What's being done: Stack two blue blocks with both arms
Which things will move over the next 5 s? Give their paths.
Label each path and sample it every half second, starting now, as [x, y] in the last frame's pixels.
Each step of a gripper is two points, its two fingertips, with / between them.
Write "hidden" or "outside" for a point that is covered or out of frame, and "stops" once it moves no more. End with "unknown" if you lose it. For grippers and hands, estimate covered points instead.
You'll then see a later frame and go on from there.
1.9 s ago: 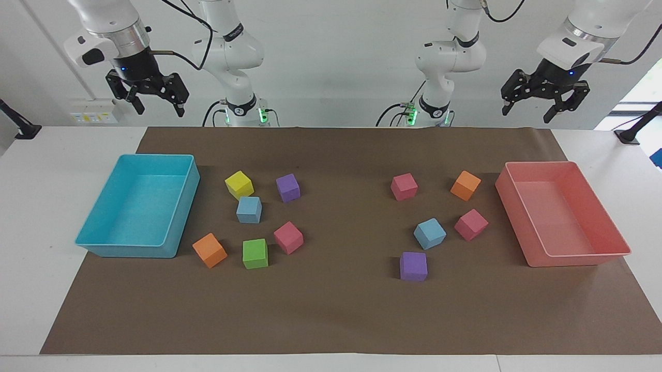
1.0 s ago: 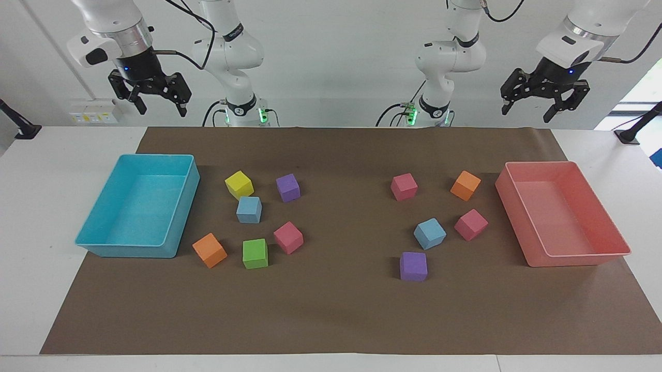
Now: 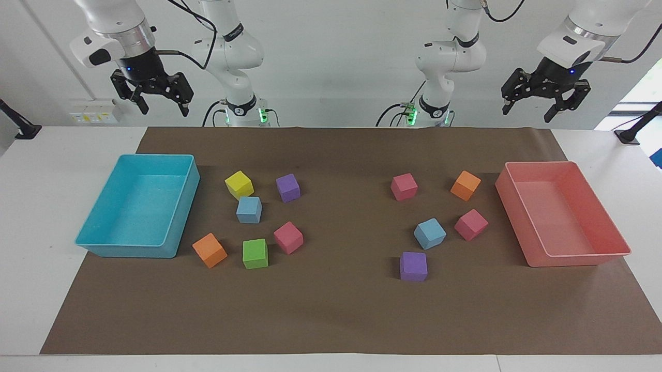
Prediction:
robot's right gripper: [147, 111]/[184, 114] [147, 112]/[183, 115] [148, 112]/[184, 115] [148, 112]/[184, 115] [148, 112]/[185, 115] [148, 112]/[185, 115] [148, 112]/[185, 115] [155, 120]/[191, 122] [190, 162]/[224, 162] [205, 194]/[237, 195] [228, 200]/[256, 202]

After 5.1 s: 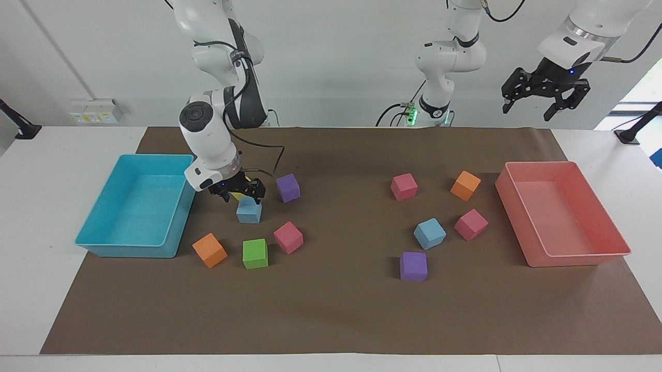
blue block: [249, 210] [249, 210] [249, 210] [249, 210] [248, 210] [249, 198] [261, 191] [300, 185] [334, 190] [350, 200] [358, 208]
robot's right gripper: [228, 200]/[257, 203] [232, 208]/[259, 210] [236, 210]/[263, 212] [240, 212]/[260, 213] [241, 212]/[258, 211] [240, 198]/[259, 196] [252, 192]/[272, 189] [291, 186]/[311, 183] [327, 192]/[346, 191] [348, 201]/[365, 200] [348, 211]/[365, 211]

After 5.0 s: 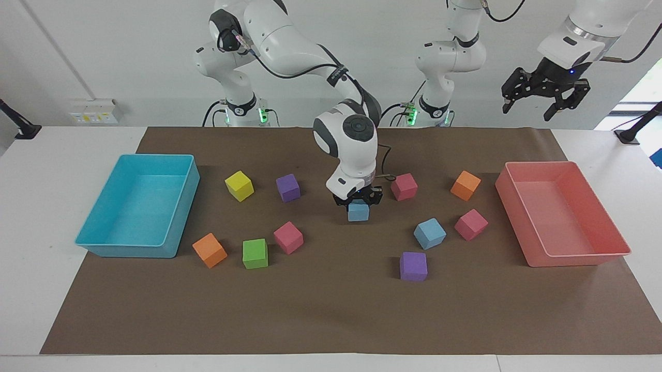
robot's left gripper: [506, 112]/[545, 119] [506, 112]/[545, 119] [506, 112]/[545, 119] [506, 112]/[545, 119] [505, 112]/[543, 119] [503, 113]/[542, 118] [505, 118]/[543, 122] [490, 136]/[527, 138] [472, 162]/[507, 162] [461, 177]/[495, 176] [444, 194]/[475, 192]
robot's right gripper: [348, 211]/[365, 211] [344, 214]/[360, 214] [342, 214]/[363, 213] [343, 209]/[372, 207] [328, 209]/[358, 209] [286, 195]/[318, 197] [285, 202]/[313, 201] [301, 209]/[321, 207] [320, 210]/[323, 209] [326, 211]/[326, 211] [327, 213]/[327, 213]

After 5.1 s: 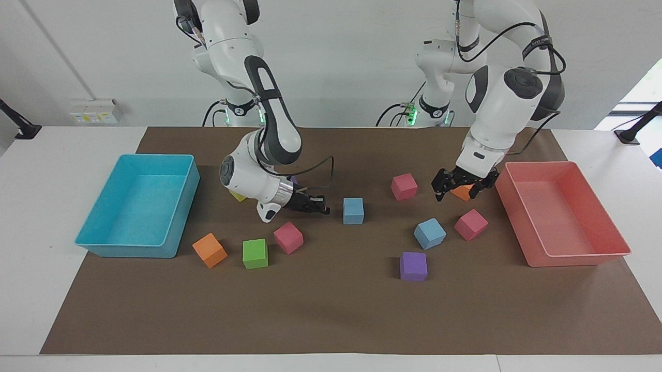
robot's left gripper: [439, 200]/[469, 197] [427, 218]/[455, 214] [425, 230]/[452, 223] [423, 236]/[449, 229] [420, 238]/[444, 229] [410, 234]/[435, 226] [412, 234]/[436, 226] [412, 234]/[436, 226] [416, 239]/[439, 231] [420, 239]/[437, 234] [426, 237]/[443, 233]

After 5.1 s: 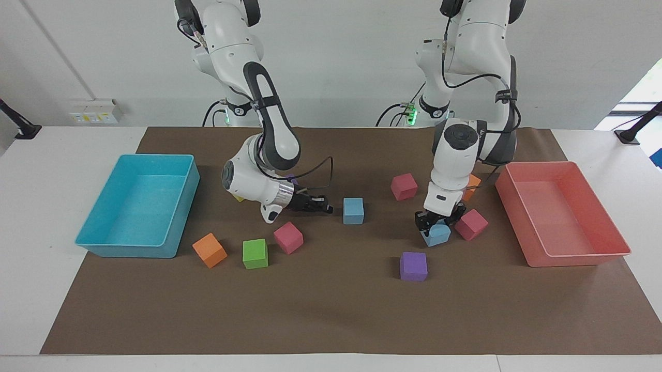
blue block: [434, 231] [406, 210] [374, 192] [352, 181] [354, 189] [357, 196] stops
robot's left gripper: [426, 235]/[443, 231] [396, 210]/[414, 208] [360, 192]/[378, 192] [341, 180]/[359, 181] [345, 187]/[363, 187] [345, 197]/[363, 198] stops

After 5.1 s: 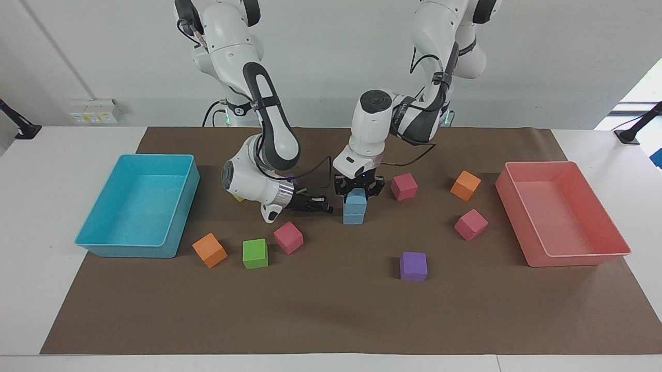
robot's left gripper: [345, 202]/[363, 202] [345, 202]/[362, 202] [339, 199]/[367, 200] [338, 198]/[367, 200] [353, 190]/[383, 190] [406, 172]/[439, 174] [474, 145]/[509, 149] [505, 113]/[543, 117] [509, 111]/[548, 115] [510, 106]/[550, 110] [510, 104]/[550, 109]
robot's right gripper: [331, 212]/[331, 212] [331, 212]/[331, 212] [332, 212]/[332, 212] [332, 212]/[332, 212] [332, 212]/[332, 212] [332, 212]/[332, 212] [327, 211]/[328, 211] [301, 212]/[317, 207] [271, 209]/[297, 200] [243, 203]/[274, 199] [201, 191]/[236, 190]

